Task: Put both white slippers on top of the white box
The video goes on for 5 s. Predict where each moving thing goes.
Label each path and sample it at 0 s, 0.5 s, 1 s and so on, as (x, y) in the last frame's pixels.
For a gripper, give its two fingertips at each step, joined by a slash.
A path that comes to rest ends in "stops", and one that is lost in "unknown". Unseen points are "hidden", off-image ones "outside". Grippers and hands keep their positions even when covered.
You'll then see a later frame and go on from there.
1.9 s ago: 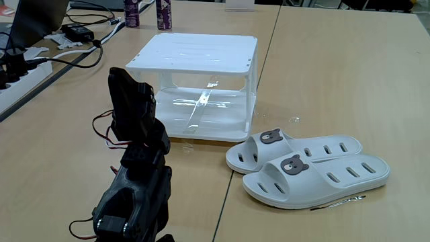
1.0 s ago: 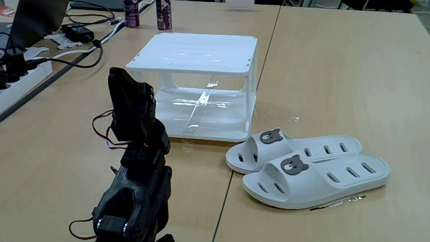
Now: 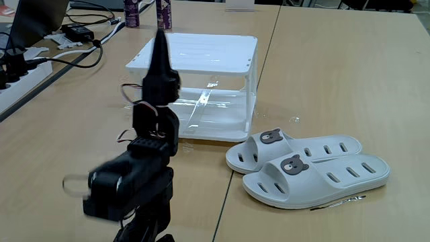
white slipper with bear face: (294, 152) (294, 152) (294, 152) (294, 152) (302, 148) (307, 139) (313, 116) (299, 45) (205, 13) (172, 20) (155, 29)
white slipper with bear face: (316, 181) (316, 181) (316, 181) (316, 181) (322, 180) (325, 180) stops
gripper: (164, 29)/(164, 29) (205, 108)/(205, 108) (232, 129)/(230, 137) (264, 126)/(261, 138) (290, 125)/(287, 137) (292, 129)/(292, 130) (303, 98)/(303, 98) (295, 21)/(295, 22) outside (136, 1)/(136, 2) (155, 10)/(155, 11)

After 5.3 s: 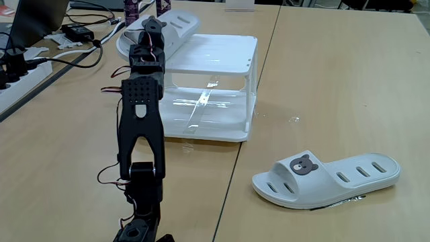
white slipper with bear face: (159, 36) (163, 44) stops
gripper: (153, 20)/(153, 21) (159, 22)/(158, 29) (161, 32)/(160, 39) (157, 32)/(156, 40) (153, 20)/(152, 28) (153, 34)/(152, 42) (157, 25)/(155, 33) (224, 83)/(223, 88) (244, 156)/(244, 156) (261, 152)/(261, 152) (271, 163)/(267, 169)

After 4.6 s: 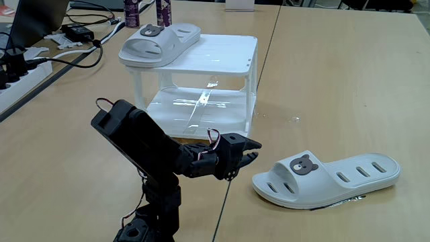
white slipper with bear face: (326, 180) (326, 180) (326, 180) (327, 179) (327, 177) (332, 136) (288, 91) (244, 46) (216, 28) (214, 42) (213, 47)
gripper: (262, 148)/(261, 150) (276, 160)/(271, 169) (297, 155)/(289, 170) (317, 160)/(309, 174) (323, 157)/(322, 158) (333, 114)/(332, 115) (302, 30)/(302, 30) outside (213, 3)/(212, 4) (215, 18)/(215, 19) (215, 32)/(212, 45)

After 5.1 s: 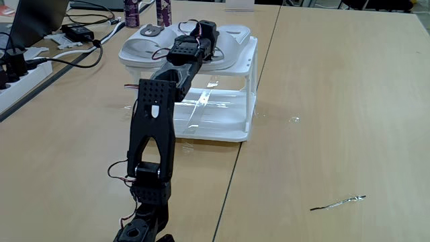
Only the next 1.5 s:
gripper: (215, 32)/(212, 45) (207, 27)/(204, 42) (198, 11)/(198, 11) (164, 33)/(164, 33)

